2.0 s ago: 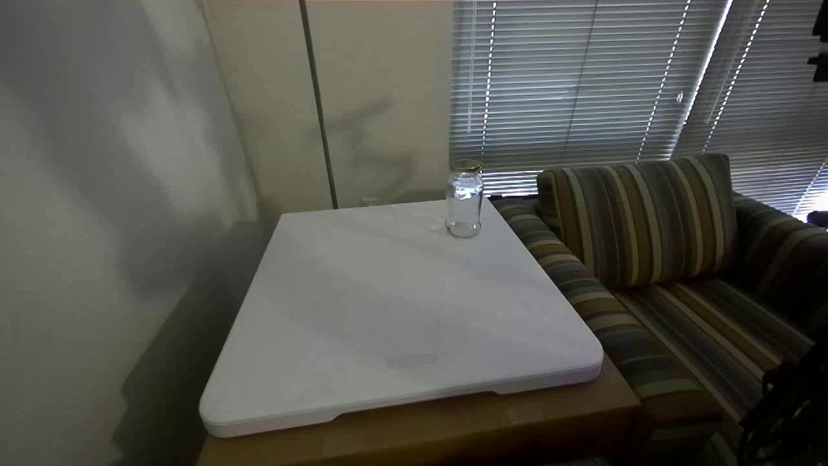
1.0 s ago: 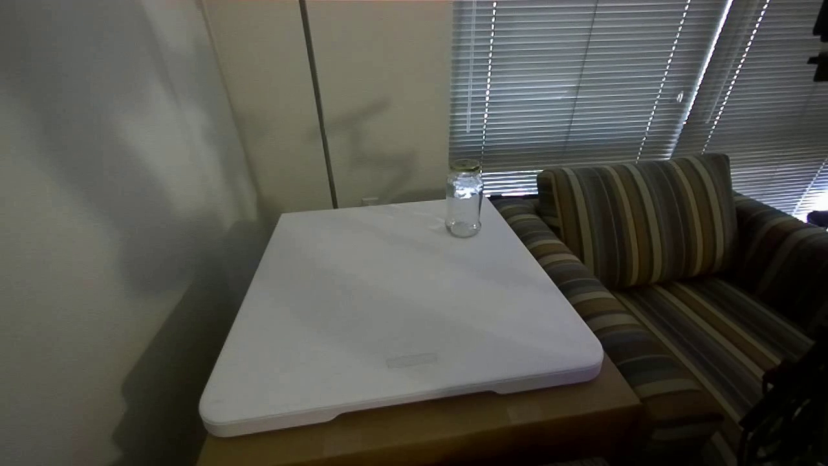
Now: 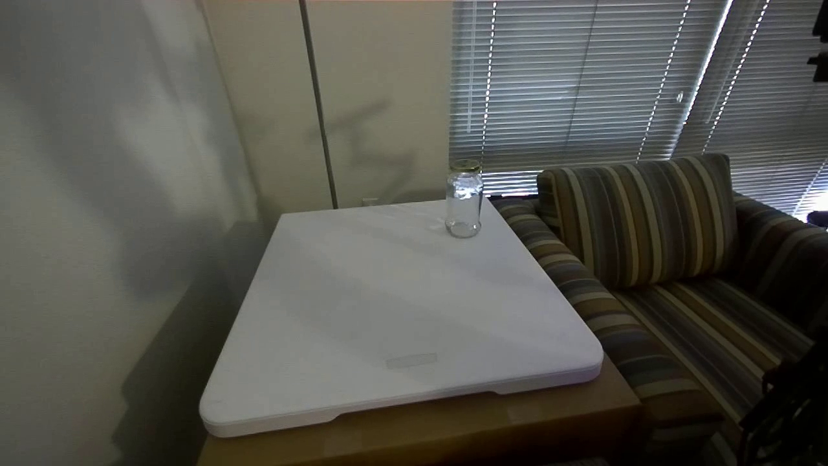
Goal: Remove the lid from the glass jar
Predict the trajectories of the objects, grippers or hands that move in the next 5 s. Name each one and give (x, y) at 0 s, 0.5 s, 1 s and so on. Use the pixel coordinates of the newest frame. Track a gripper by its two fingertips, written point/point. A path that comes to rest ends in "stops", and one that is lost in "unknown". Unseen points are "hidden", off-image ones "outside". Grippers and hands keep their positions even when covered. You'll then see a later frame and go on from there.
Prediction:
gripper: outside outside outside/(820, 83) (786, 95)/(760, 109) (716, 103)/(691, 116) (712, 102)/(686, 115) (660, 87)/(634, 101) (539, 96)/(510, 109) (548, 103)/(521, 118) (585, 100)/(558, 113) (577, 118)/(550, 130)

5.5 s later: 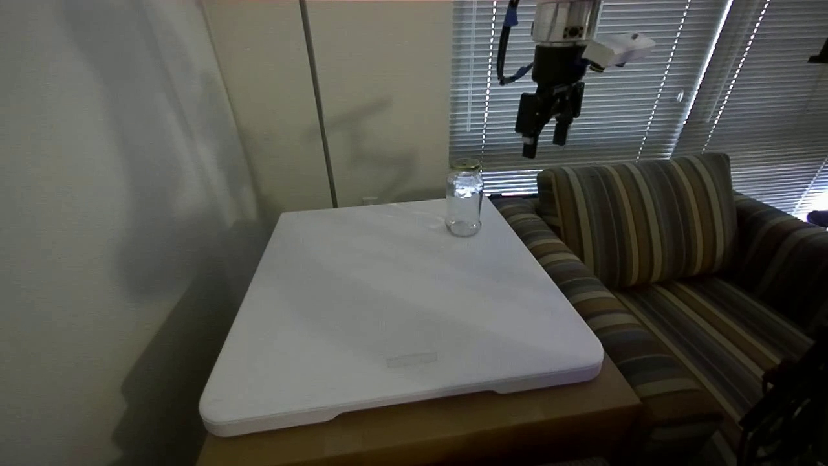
gripper: (556, 145)/(530, 157) (542, 147)/(514, 159) (541, 147)/(514, 158) (526, 144)/(498, 154) (516, 140)/(488, 147) (515, 140)/(487, 147) (514, 140)/(486, 148) (511, 111)/(483, 116) (500, 80)/(471, 82) (493, 94)/(464, 96) (489, 110)/(460, 113)

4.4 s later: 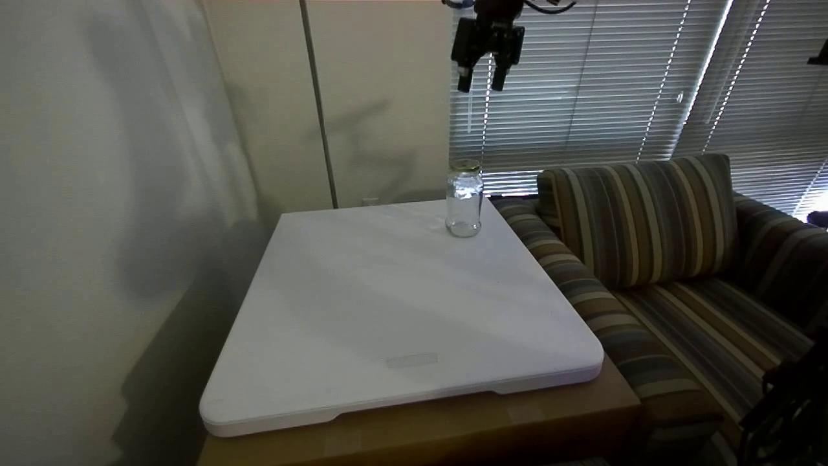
gripper: (495, 90)/(465, 92) (490, 107)/(461, 110) (485, 108)/(456, 111) (473, 107)/(444, 109) (476, 126)/(447, 130) (482, 137)/(455, 143) (487, 141)/(461, 148) (492, 144)/(465, 151) (492, 145)/(465, 152) (489, 150)/(462, 158) (485, 174)/(458, 183)

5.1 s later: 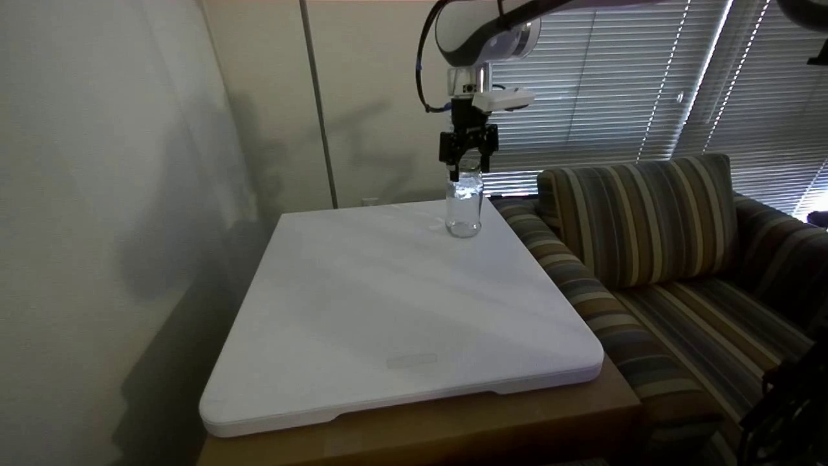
gripper: (484, 173)/(457, 182) (481, 164)/(454, 173) (484, 164)/(456, 174) (484, 166)/(456, 176) (485, 167)/(457, 177) (483, 165)/(455, 175) (481, 164)/(455, 173) (478, 166)/(457, 174) (477, 165)/(456, 173) (475, 162)/(454, 169) (472, 156)/(451, 164)

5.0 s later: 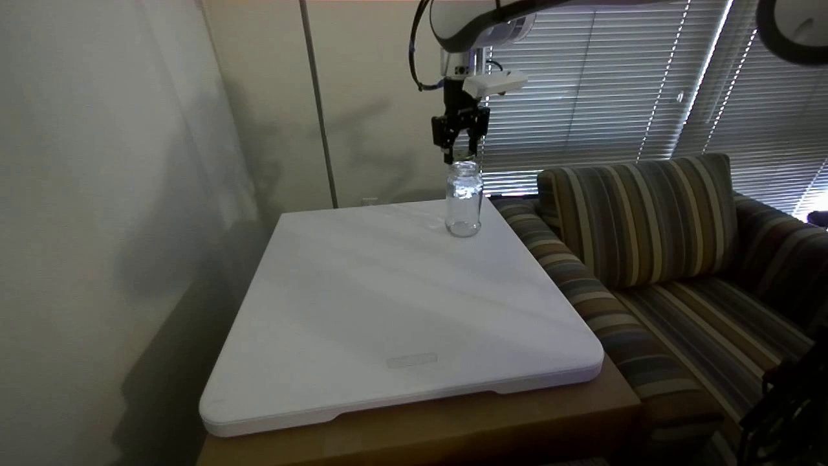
gold jar lid: (462, 157) (452, 150) (437, 155) (429, 166) (415, 180) (405, 206) (402, 230) (398, 241) (404, 256) (406, 262) (406, 262)
gripper: (472, 156)/(451, 164) (462, 149)/(441, 158) (448, 154)/(428, 164) (439, 165)/(420, 176) (425, 178)/(406, 190) (415, 206)/(395, 220) (412, 228)/(392, 242) (408, 238)/(388, 252) (414, 253)/(395, 268) (417, 259)/(397, 273) (419, 257)/(395, 275)

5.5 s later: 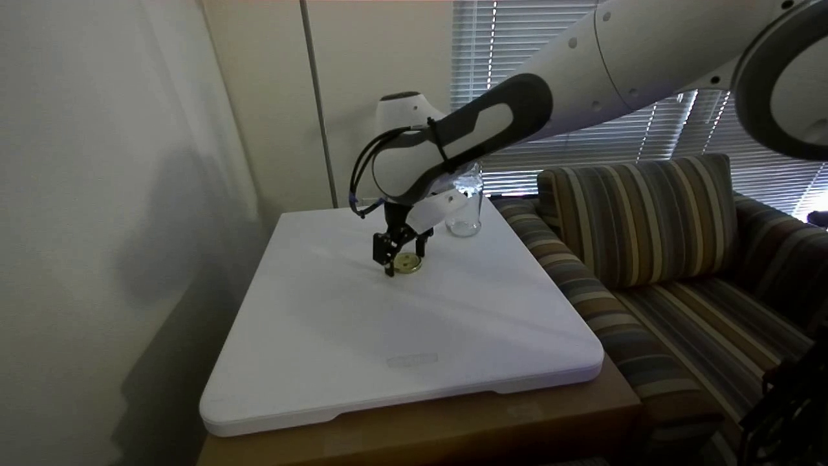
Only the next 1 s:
gripper: (419, 256)/(392, 274) (418, 245)/(390, 264) (422, 224)/(393, 243)

